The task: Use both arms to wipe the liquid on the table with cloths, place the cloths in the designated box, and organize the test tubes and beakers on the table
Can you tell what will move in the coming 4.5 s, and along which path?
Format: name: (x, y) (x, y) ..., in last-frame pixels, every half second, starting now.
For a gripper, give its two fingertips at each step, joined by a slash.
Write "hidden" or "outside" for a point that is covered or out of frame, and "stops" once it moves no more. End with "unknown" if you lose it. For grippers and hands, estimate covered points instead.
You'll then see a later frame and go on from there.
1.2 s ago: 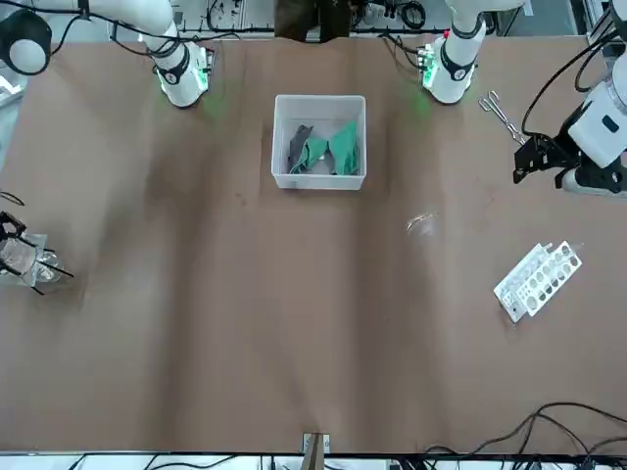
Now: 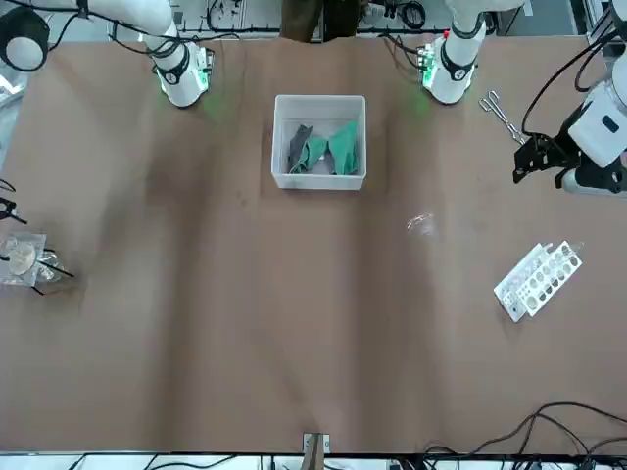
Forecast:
left gripper: (26, 224)/(10, 258) (22, 218)/(6, 256) (22, 219)/(9, 261) (44, 242)/(35, 290) (81, 266)/(70, 312) (105, 257)/(79, 290) (96, 244)/(58, 258) (64, 226)/(20, 226) (55, 238)/(12, 235) (50, 240)/(8, 236)
right gripper: (516, 182)/(558, 187) (516, 182)/(558, 187) (516, 182)/(558, 187) (517, 182)/(559, 187) (520, 183)/(563, 187) (527, 183)/(570, 186) stops

